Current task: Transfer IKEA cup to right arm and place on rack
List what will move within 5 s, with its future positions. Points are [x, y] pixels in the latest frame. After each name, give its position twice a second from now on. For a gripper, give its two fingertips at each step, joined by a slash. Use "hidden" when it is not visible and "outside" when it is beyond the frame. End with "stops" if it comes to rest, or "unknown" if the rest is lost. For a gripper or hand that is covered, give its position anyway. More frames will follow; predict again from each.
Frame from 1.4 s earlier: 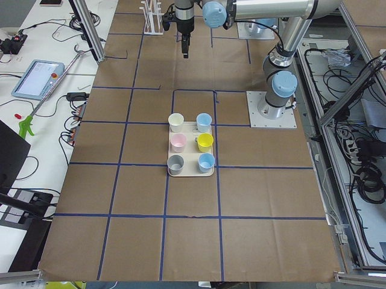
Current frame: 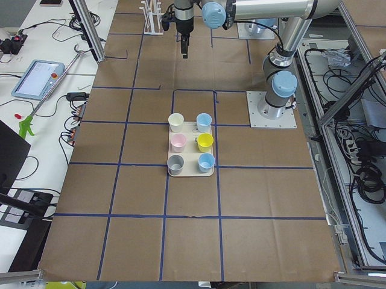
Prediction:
robot's left gripper: [186, 59]/[187, 47] [184, 59]/[185, 47] [180, 72]/[182, 60] [180, 87]/[182, 73] [174, 100]/[177, 86] [171, 111]/[173, 97] [175, 115]/[176, 101] [176, 120]/[177, 106] [178, 122]/[178, 109] [178, 122]/[179, 111] [180, 117]/[180, 116]
robot's right gripper: outside outside outside outside outside outside outside outside outside outside [172, 4]/outside

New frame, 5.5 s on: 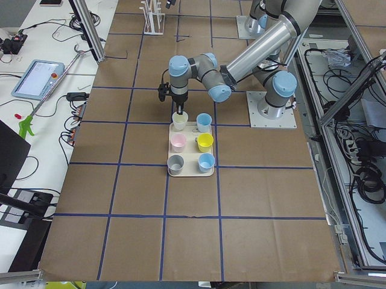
cream cup: [180, 120] [173, 104] [167, 88] [163, 71] [163, 53] [162, 35] [165, 26] [172, 27] [178, 29] stops
robot's left gripper: [181, 114]/[181, 114] [178, 105]/[178, 105] [171, 85]/[171, 85] [162, 61]/[162, 61] [160, 37]/[161, 36] [165, 24]/[166, 24] [179, 27]/[180, 27] [188, 29]/[188, 28] stops
robot's right gripper: [168, 9]/[173, 6] [164, 9]/[170, 12] [167, 7]/[173, 15] [168, 1]/[174, 12] outside/[178, 12] outside/[180, 12] outside/[180, 15] [174, 9]/[181, 23] [175, 17]/[184, 28] [175, 15]/[184, 28] [175, 19]/[185, 31]

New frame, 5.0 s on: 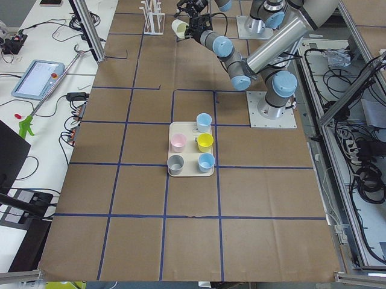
cream cup: [180, 29] [180, 29] [180, 29] [180, 29] [180, 29] [180, 29] [180, 29] [171, 23] [158, 13] hidden hidden
robot's left gripper: [187, 27]/[187, 27] [187, 28]/[187, 27] [187, 28]/[187, 27] [187, 27]/[187, 27] [187, 27]/[187, 27] [186, 27]/[187, 27] [181, 29]/[191, 23] [174, 38]/[187, 27] [161, 59]/[168, 45] [161, 69]/[164, 55] [177, 72]/[177, 59]
robot's right gripper: [175, 19]/[185, 31] [174, 20]/[184, 32] [173, 22]/[183, 34] [173, 24]/[183, 36] [173, 25]/[182, 36] [173, 27]/[181, 36] [173, 27]/[181, 36] [167, 21]/[174, 31] [150, 9]/[156, 18] outside/[144, 6] outside

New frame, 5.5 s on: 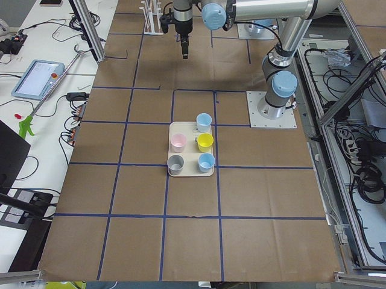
robot's left gripper: [186, 58]/[185, 46] [191, 55]/[190, 42] [202, 69]/[201, 56] [214, 95]/[213, 80] [212, 103]/[212, 89] [208, 114]/[207, 100] [204, 118]/[204, 104] [204, 121]/[204, 108] [206, 122]/[206, 111] [205, 118]/[205, 116] [204, 114]/[204, 113]
robot's right gripper: outside outside [136, 3]/outside [137, 4]/outside [135, 1]/outside outside outside outside outside outside outside/[159, 3]

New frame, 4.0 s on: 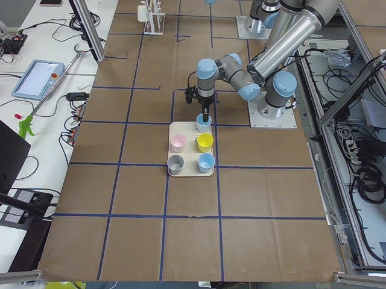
light blue cup: [204, 123] [203, 119] [202, 115] [191, 95] [176, 68] [163, 47] [155, 32] [148, 19] [152, 20] [156, 21] [157, 22]
robot's left gripper: [206, 122]/[206, 111] [205, 118]/[205, 116] [204, 113]/[204, 113] [196, 88]/[196, 87] [179, 59]/[179, 59] [163, 39]/[163, 39] [153, 22]/[153, 21] [156, 15]/[156, 15] [162, 18]/[162, 18] [164, 20]/[164, 19] [167, 21]/[167, 21]
robot's right gripper: outside outside/[160, 0] outside/[159, 4] outside/[156, 0] outside/[155, 1] outside/[155, 1] outside/[155, 2] outside/[155, 6] outside/[159, 10] [157, 4]/[166, 17] [159, 8]/[168, 21]

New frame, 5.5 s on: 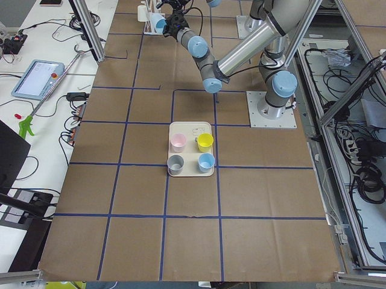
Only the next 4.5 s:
robot's left gripper: [167, 22]/[167, 21] [167, 21]/[167, 21] [166, 21]/[167, 21] [166, 21]/[167, 21] [166, 21]/[166, 21] [163, 22]/[168, 20] [158, 28]/[171, 18] [150, 41]/[162, 28] [144, 60]/[151, 45] [158, 68]/[160, 55]
robot's right gripper: [157, 10]/[167, 23] [154, 14]/[164, 27] [154, 16]/[164, 28] [154, 17]/[163, 28] [154, 18]/[162, 27] [154, 18]/[162, 27] [154, 18]/[161, 27] [147, 10]/[154, 19] outside/[144, 2] outside

